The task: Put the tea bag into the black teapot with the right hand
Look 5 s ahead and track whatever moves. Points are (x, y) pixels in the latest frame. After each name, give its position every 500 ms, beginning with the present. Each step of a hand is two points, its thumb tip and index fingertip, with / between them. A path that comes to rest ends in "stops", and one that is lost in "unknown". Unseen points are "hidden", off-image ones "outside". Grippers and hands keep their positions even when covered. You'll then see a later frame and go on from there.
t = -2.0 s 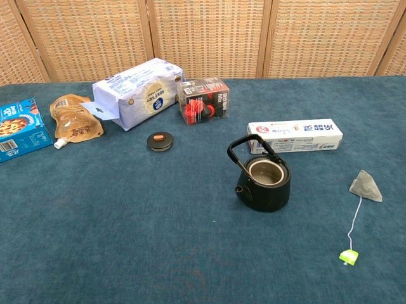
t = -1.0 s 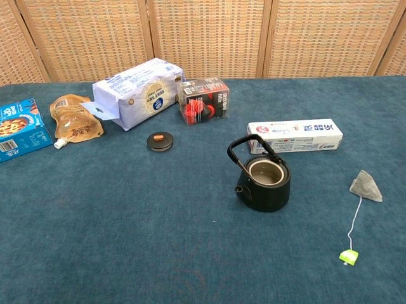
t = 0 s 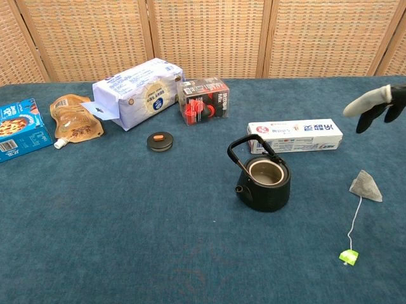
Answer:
five-fingered robot hand: (405, 166)/(345, 113) (383, 239)/(308, 192) (375, 260)/(313, 225) (370, 259)/(316, 230) (364, 255)/(326, 233) (367, 258)/(335, 239) (372, 264)/(343, 246) (371, 259)/(345, 243) (371, 259)/(347, 245) (369, 260)/(346, 248) (364, 258)/(345, 250)

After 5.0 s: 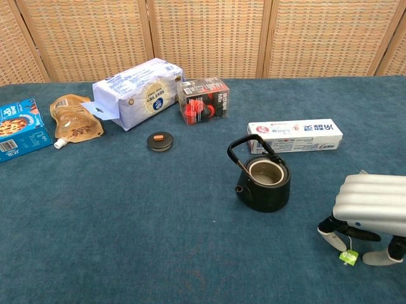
tea bag with string and tag: (365, 188) (365, 188) (365, 188) (365, 189) (365, 191) (357, 193) (326, 195) (327, 178) (307, 159) (289, 165) (280, 171)
five-fingered robot hand: (364, 258)/(345, 250) (362, 260)/(346, 254) (359, 260)/(351, 255) (356, 260)/(357, 255) (357, 253)/(362, 247) (351, 210)/(360, 203) (339, 144)/(355, 137) (332, 116)/(352, 107) (319, 84)/(340, 72) (307, 80)/(326, 67) (301, 94)/(319, 81)

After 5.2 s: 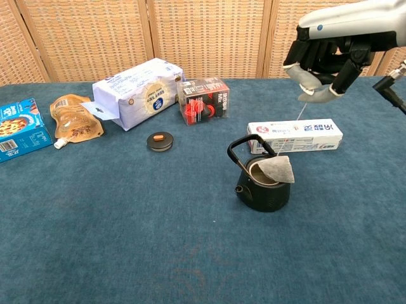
tea bag with string and tag: (278, 169) (271, 170) (267, 172) (267, 172) (267, 172) (267, 172) (267, 172) (267, 172) stops
five-fingered robot hand: (301, 98)/(318, 86) (288, 102)/(304, 91) (299, 132)/(314, 122) (308, 155)/(321, 147) (324, 159)/(285, 131) (322, 154)/(265, 131) (309, 160)/(260, 152) (308, 171)/(262, 165) (313, 176)/(267, 172) (312, 179)/(269, 175) (312, 166)/(268, 159)

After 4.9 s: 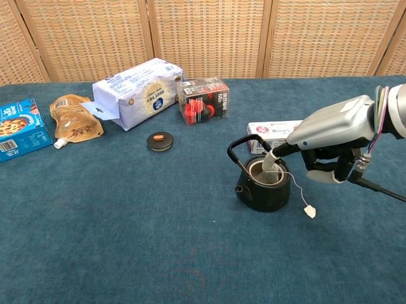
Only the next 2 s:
five-fingered robot hand: (308, 175)/(266, 170) (326, 133)/(277, 116) (376, 106)/(327, 53) outside outside

